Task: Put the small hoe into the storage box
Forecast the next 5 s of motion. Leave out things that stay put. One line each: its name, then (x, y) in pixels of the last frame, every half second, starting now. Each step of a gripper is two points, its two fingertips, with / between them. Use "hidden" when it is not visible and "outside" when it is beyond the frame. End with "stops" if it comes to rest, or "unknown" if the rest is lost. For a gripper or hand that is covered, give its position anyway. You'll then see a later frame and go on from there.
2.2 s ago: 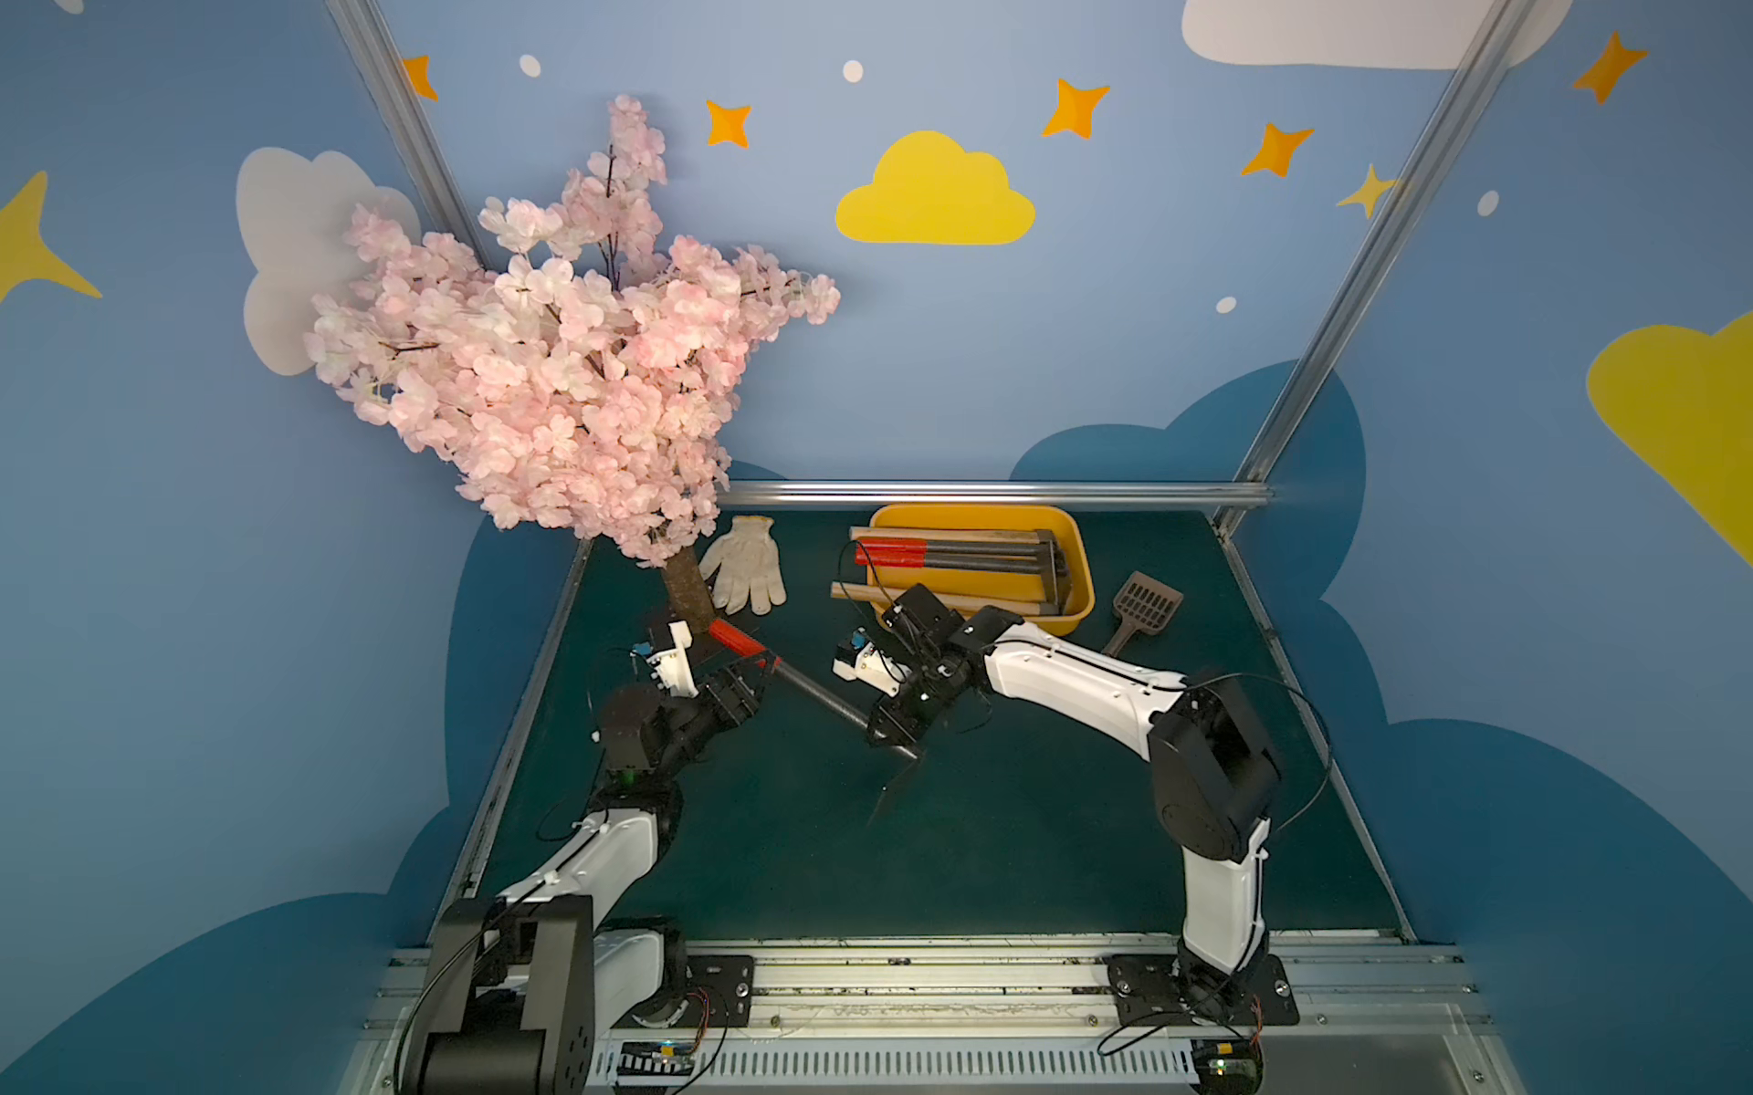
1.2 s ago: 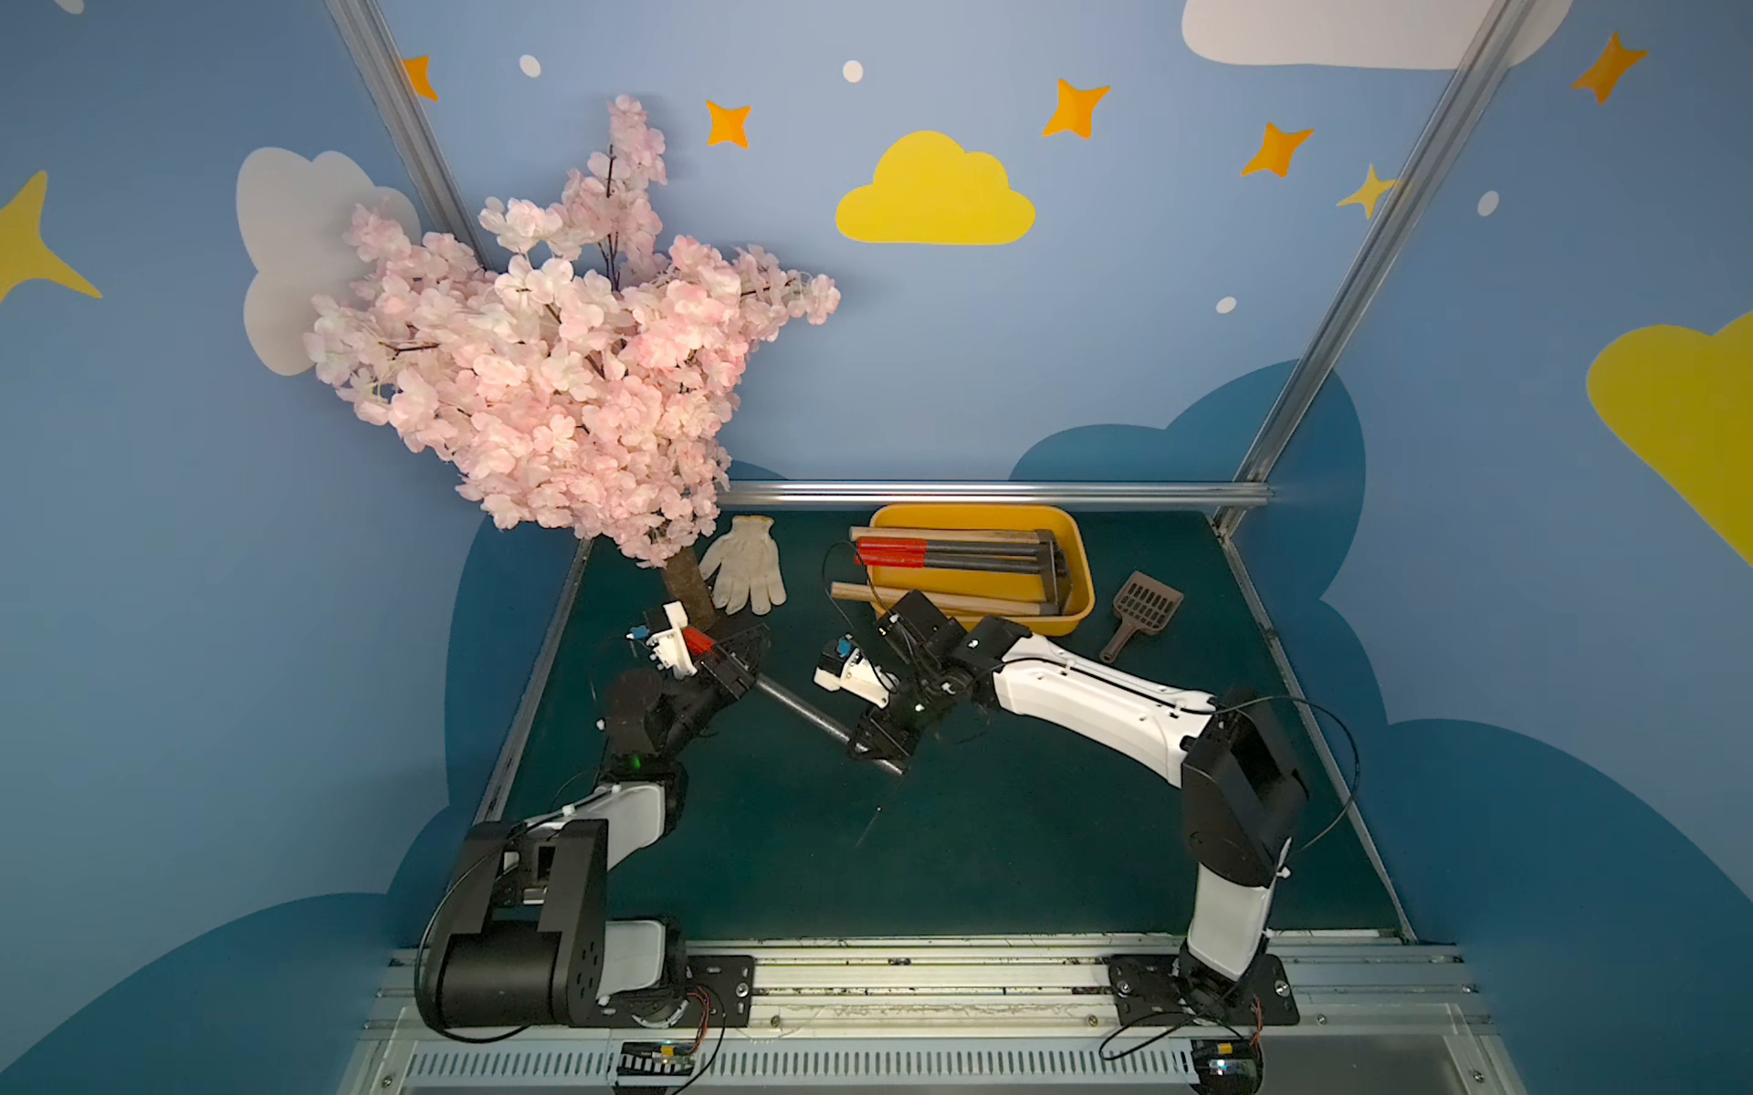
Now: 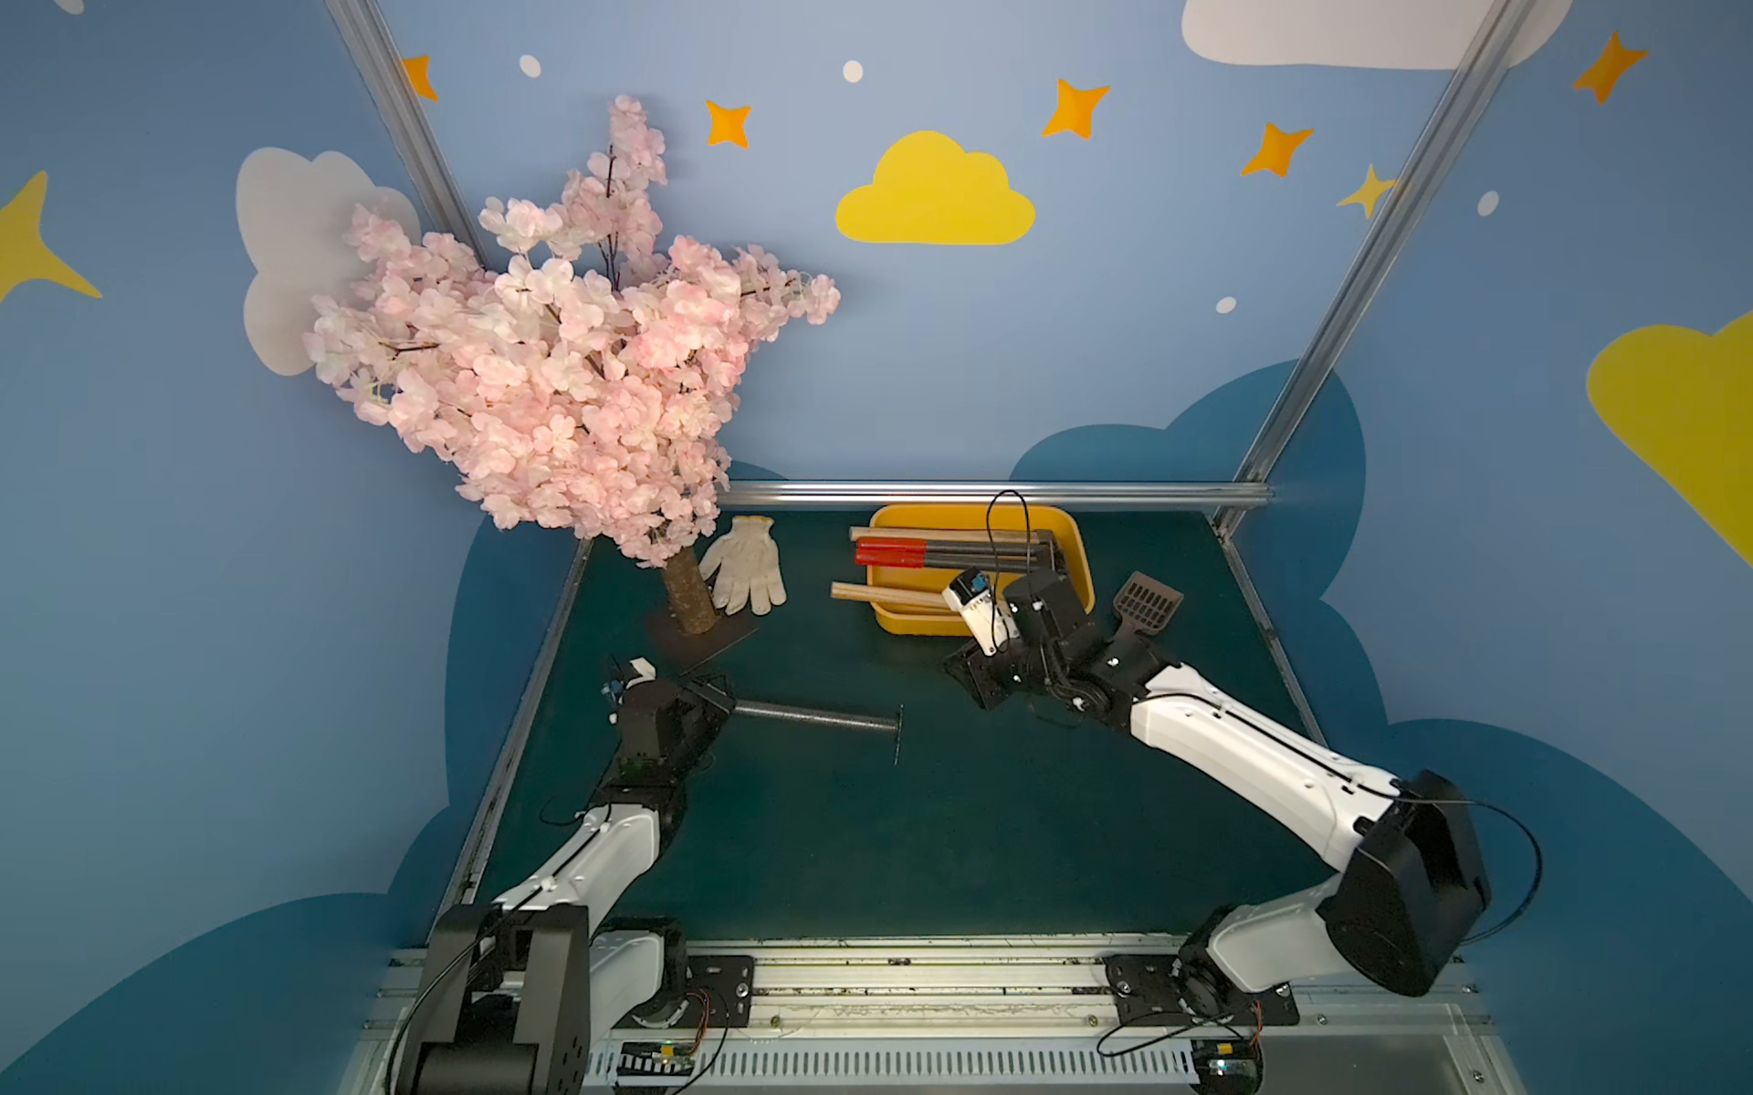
small hoe with red grip: (781, 712) (781, 708) (783, 706) (788, 706) (793, 703) (800, 698) (811, 688) (844, 686) (906, 621) (929, 575) (939, 571)
left gripper: (734, 704)/(723, 687) (729, 713)/(723, 697) (731, 717)/(727, 701) (736, 719)/(733, 703) (741, 716)/(738, 699) (748, 710)/(745, 693) (761, 701)/(755, 681) (758, 687)/(744, 655) (730, 687)/(709, 659) (721, 689)/(699, 662) (715, 691)/(692, 664)
right gripper: (967, 693)/(953, 665) (943, 752)/(926, 725) (928, 744)/(913, 715) (923, 726)/(909, 695) (926, 730)/(913, 697) (919, 725)/(909, 695) (919, 696)/(914, 672) (953, 667)/(945, 647) (1009, 620)/(1005, 598) (1033, 594)/(1032, 575) (1042, 586)/(1042, 567)

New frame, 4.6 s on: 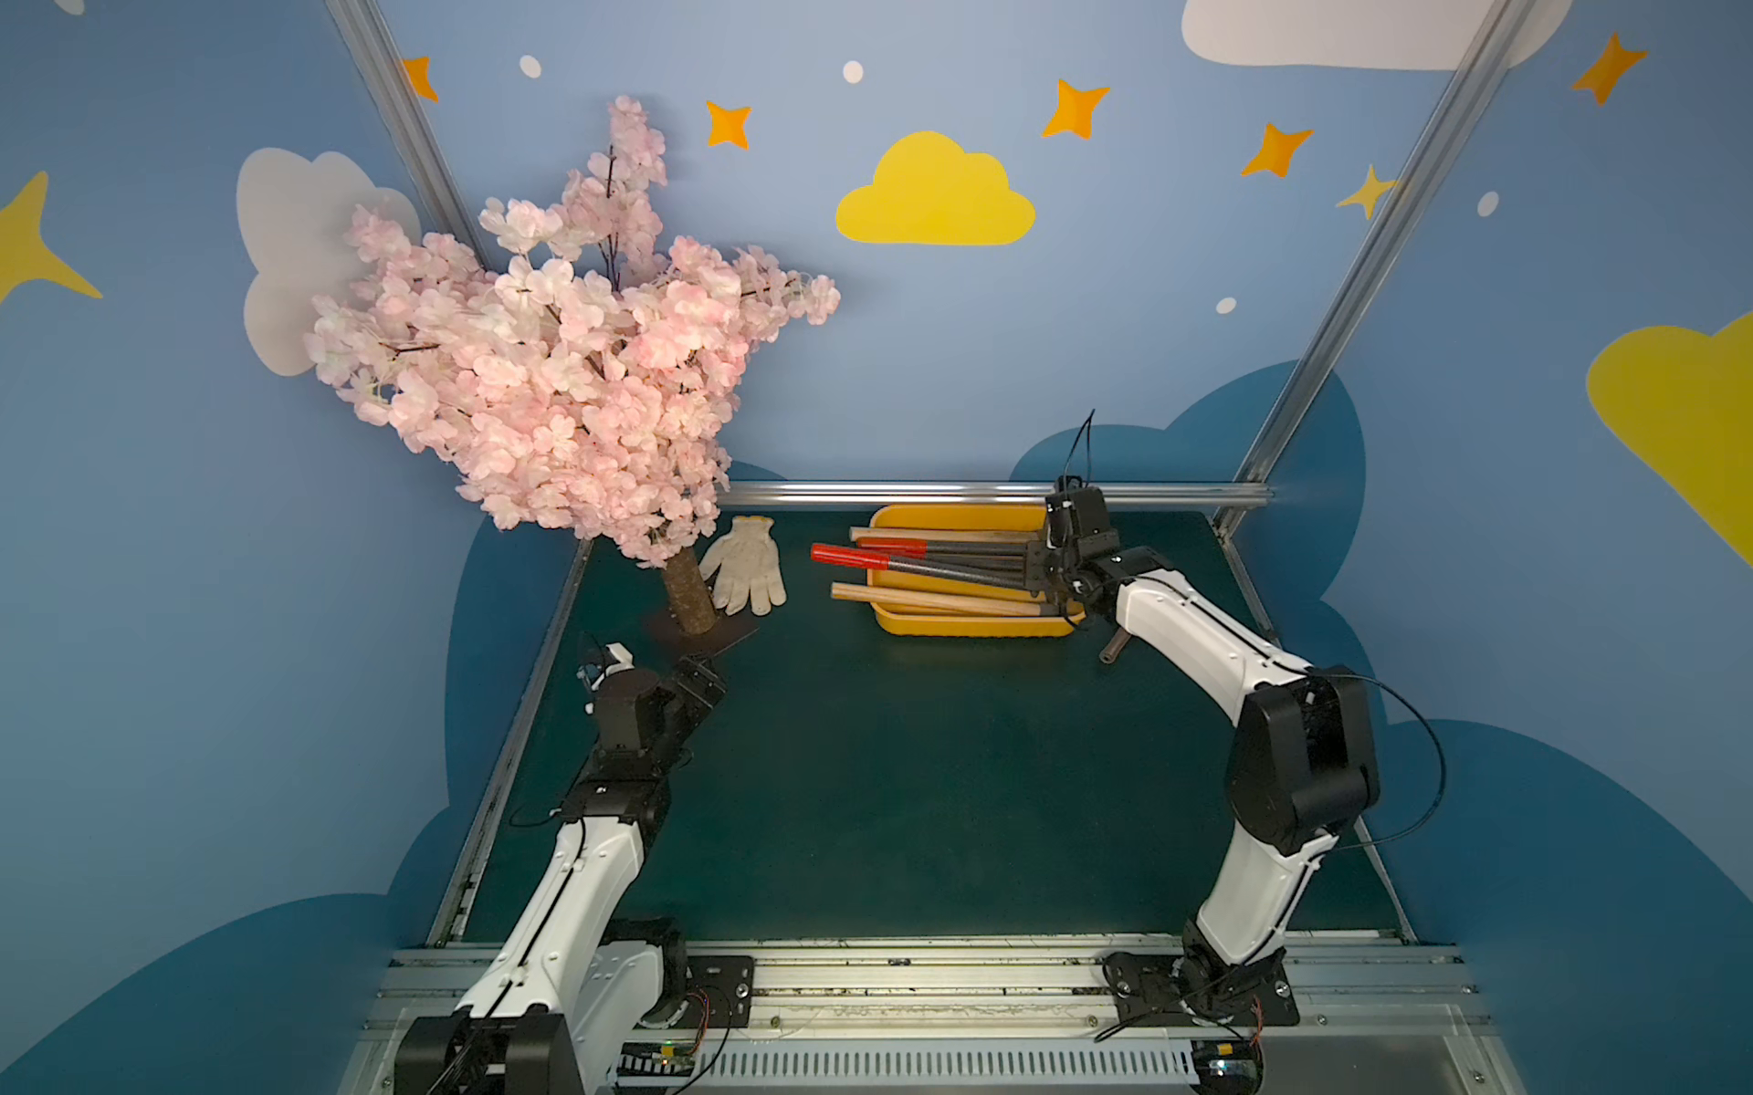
left gripper: (720, 690)/(698, 662) (715, 692)/(691, 664) (712, 696)/(688, 669) (714, 698)/(689, 671) (713, 700)/(690, 673) (715, 701)/(695, 671) (727, 708)/(715, 678) (744, 716)/(738, 684) stops
right gripper: (1035, 591)/(1035, 572) (1043, 586)/(1043, 567) (1043, 586)/(1043, 567) (1041, 589)/(1041, 565) (1047, 589)/(1045, 557) (1079, 584)/(1077, 551) (1098, 645)/(1101, 614) (1111, 705)/(1118, 675) stops

